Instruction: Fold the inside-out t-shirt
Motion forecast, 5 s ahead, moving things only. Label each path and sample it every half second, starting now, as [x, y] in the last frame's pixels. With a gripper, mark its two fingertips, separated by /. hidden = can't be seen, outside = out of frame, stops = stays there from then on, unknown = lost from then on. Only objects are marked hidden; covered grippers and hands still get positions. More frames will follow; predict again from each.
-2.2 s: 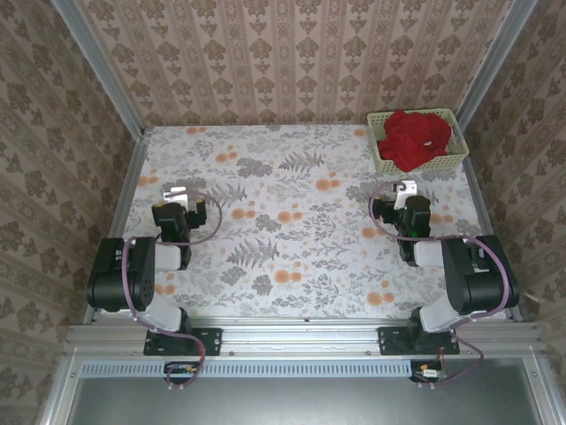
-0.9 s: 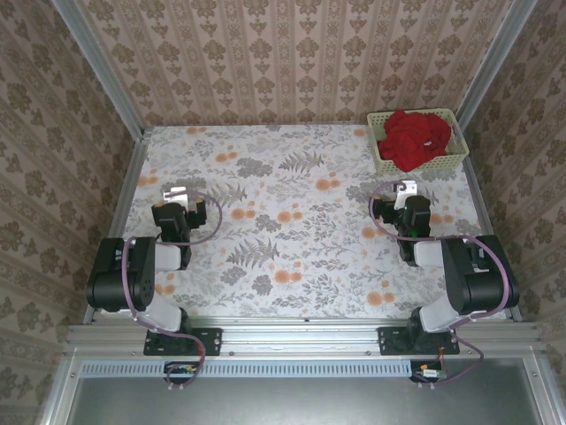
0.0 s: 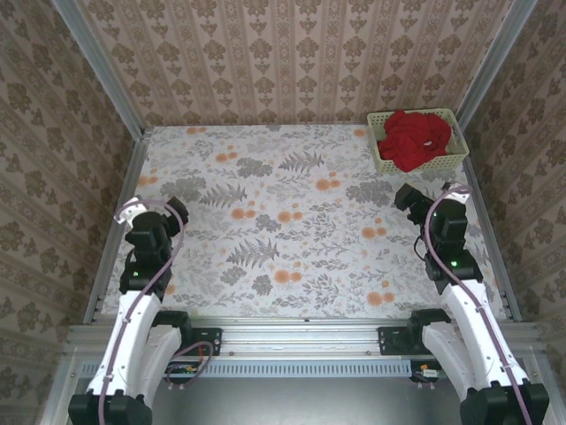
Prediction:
red t-shirt: [413, 139] [413, 139] [413, 139] [414, 139] [418, 137] [416, 135] [404, 135] [361, 154] [336, 184] [322, 201] [317, 208]
light green plastic basket: [417, 141] [417, 141] [417, 141] [418, 141] [421, 140] [421, 140] [421, 140] [418, 143] [404, 151] [398, 154] [398, 154]
robot's left gripper: [143, 222]/[170, 202] [193, 212]/[223, 204] [214, 213]/[245, 213] [215, 213]/[247, 213] [216, 213]/[247, 213] [217, 210]/[249, 210] [221, 212]/[252, 213] [218, 209]/[250, 210] [215, 213]/[247, 214] [229, 215]/[259, 218] [257, 222]/[282, 223]
robot's right gripper: [407, 187]/[436, 202] [370, 138]/[403, 146] [401, 134]/[432, 141] [403, 146]/[430, 151] [412, 146]/[417, 148] [424, 128]/[427, 129] [413, 112]/[417, 113] [344, 120]/[349, 119] [288, 179]/[292, 177] [295, 192]/[323, 183] [349, 177]/[377, 179]

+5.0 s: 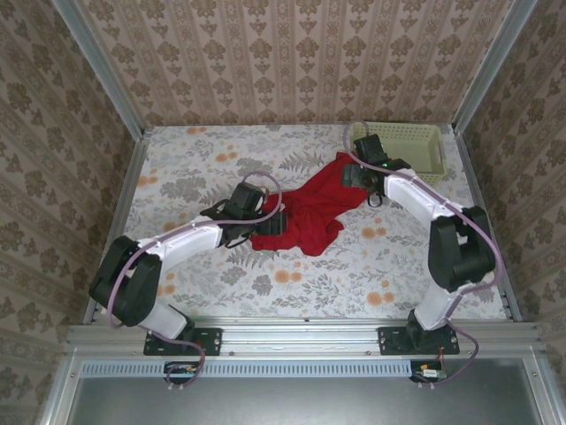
red t-shirt: [317, 208] [326, 206] [342, 202] [311, 210] [287, 230] [283, 243] [280, 244] [277, 243] [280, 226] [285, 213] [283, 234]
light green plastic basket: [398, 154] [406, 151] [418, 147] stops
robot's left gripper: [257, 222]/[282, 223] [287, 221]/[296, 221] [302, 211]/[303, 211] [255, 198]/[255, 198] [210, 204]/[210, 204] [221, 215]/[221, 215] [211, 216]/[212, 216] [208, 218]/[208, 218] [176, 187]/[176, 187] [176, 164]/[177, 164] [203, 195]/[207, 193]
robot's right gripper: [350, 177]/[377, 179] [371, 160]/[375, 160] [390, 143]/[390, 143] [357, 139]/[358, 139] [324, 158]/[324, 158] [329, 175]/[357, 171] [306, 230]/[330, 224] [311, 228]/[312, 228] [347, 171]/[348, 171] [369, 163]/[370, 163] [329, 183]/[351, 179]

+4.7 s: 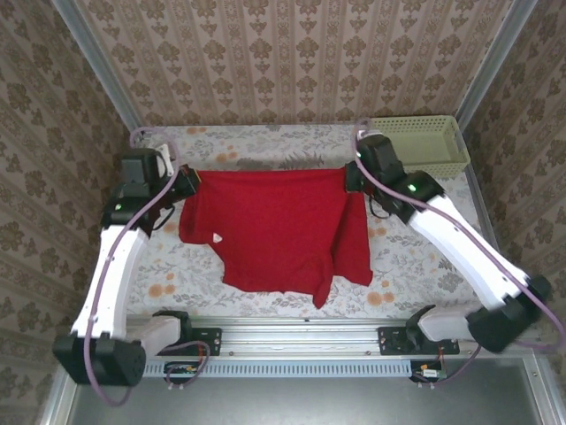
red t-shirt: [281, 230] [284, 236] [287, 235] [287, 235] [292, 233] [297, 234] [298, 225] [296, 209] [294, 192] [297, 192] [305, 202]
robot's left gripper: [195, 176]/[195, 176] [189, 208]/[205, 199] [168, 227]/[184, 213] [171, 228]/[187, 213] [196, 224]/[214, 211] [203, 238]/[222, 224] [204, 254]/[217, 244] [220, 252]/[223, 250] [189, 173]/[189, 173] [178, 148]/[179, 148] [171, 161]/[172, 161]
robot's right gripper: [355, 168]/[356, 168] [306, 218]/[328, 207] [278, 293]/[293, 275] [288, 277]/[289, 277] [330, 225]/[331, 225] [347, 217]/[347, 217] [357, 209]/[358, 209] [359, 206]/[360, 206] [396, 159]/[397, 159] [403, 136]/[404, 136] [402, 144]/[403, 144]

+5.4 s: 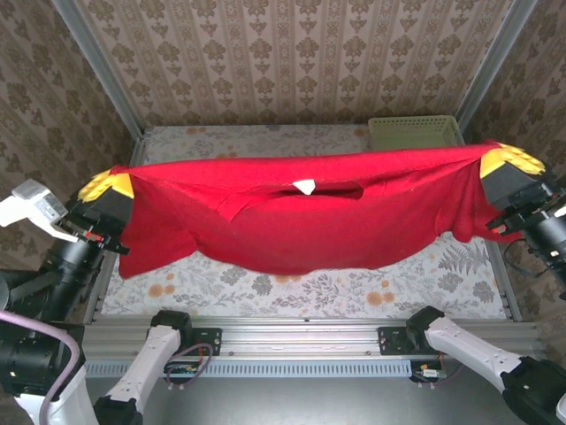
red t-shirt: [310, 210] [296, 221] [281, 232] [280, 214] [280, 205] [280, 205] [280, 205] [280, 205] [281, 204] [282, 201] [282, 197]
robot's left gripper: [123, 168]/[123, 168] [172, 117]/[172, 117] [202, 164]/[203, 164] [206, 132]/[210, 130] [190, 142]/[210, 131] [197, 225]/[221, 214] [189, 250]/[214, 237] [187, 254]/[212, 239] [190, 255]/[215, 241] [222, 247]/[248, 246] [267, 247]/[291, 264]
robot's right gripper: [487, 144]/[488, 144] [381, 102]/[382, 102] [341, 141]/[341, 141] [345, 117]/[355, 119] [337, 130]/[363, 130] [307, 234]/[333, 224] [285, 292]/[307, 284] [288, 291]/[304, 287] [299, 286]/[301, 285] [297, 267]/[297, 267] [294, 242]/[295, 242]

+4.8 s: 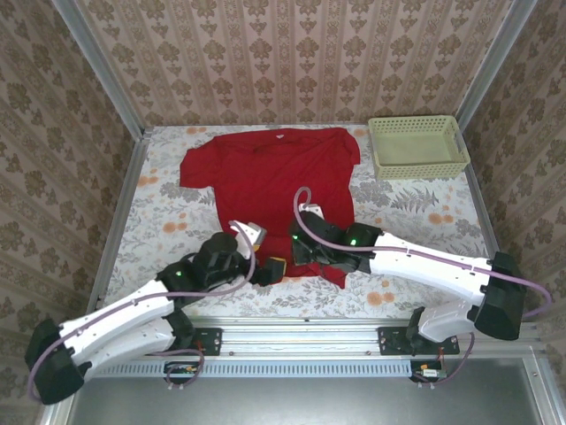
robot's left gripper: [259, 246]/[283, 260] [268, 239]/[290, 253] [275, 234]/[281, 237] [282, 222]/[282, 223] [281, 212]/[281, 212] [276, 215]/[276, 215] [270, 215]/[271, 215] [275, 206]/[276, 206] [279, 196]/[280, 197] [281, 174]/[281, 174] [284, 158]/[284, 158]
robot's right gripper: [297, 246]/[297, 246] [294, 241]/[295, 241] [293, 240]/[294, 240] [304, 255]/[315, 252] [279, 290]/[293, 279] [277, 272]/[291, 262] [288, 258]/[306, 247] [286, 238]/[307, 228] [282, 225]/[304, 217] [275, 195]/[303, 192] [274, 192]/[302, 191]

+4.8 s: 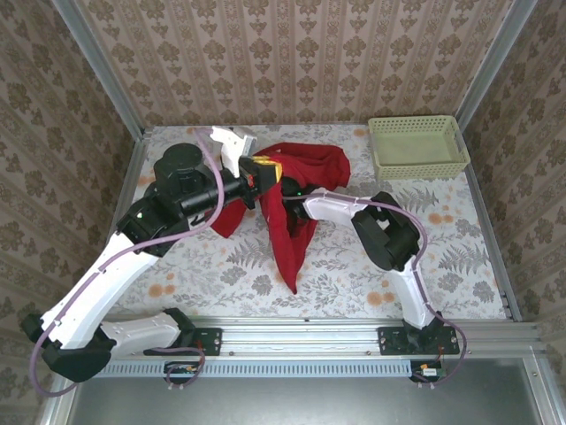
red t-shirt: [279, 195] [279, 190] [278, 190] [269, 210] [267, 224] [274, 230] [275, 230] [279, 228] [280, 226] [275, 230] [282, 238]
robot's left gripper: [281, 165]/[282, 165] [286, 152]/[287, 153] [264, 135]/[264, 135] [218, 125]/[218, 125] [215, 162]/[216, 162] [219, 196]/[238, 193] [264, 227]/[284, 233] [282, 228]/[282, 228] [255, 191]/[256, 191] [225, 201]/[226, 201] [253, 214]/[253, 213]
robot's right gripper: [276, 192]/[305, 191] [273, 193]/[300, 191] [284, 200]/[291, 198] [284, 221]/[285, 221] [283, 235]/[284, 235] [293, 238]/[293, 237] [292, 236]/[292, 236] [296, 233]/[297, 232] [305, 233]/[305, 233] [311, 222]/[312, 222] [321, 245]/[334, 243]

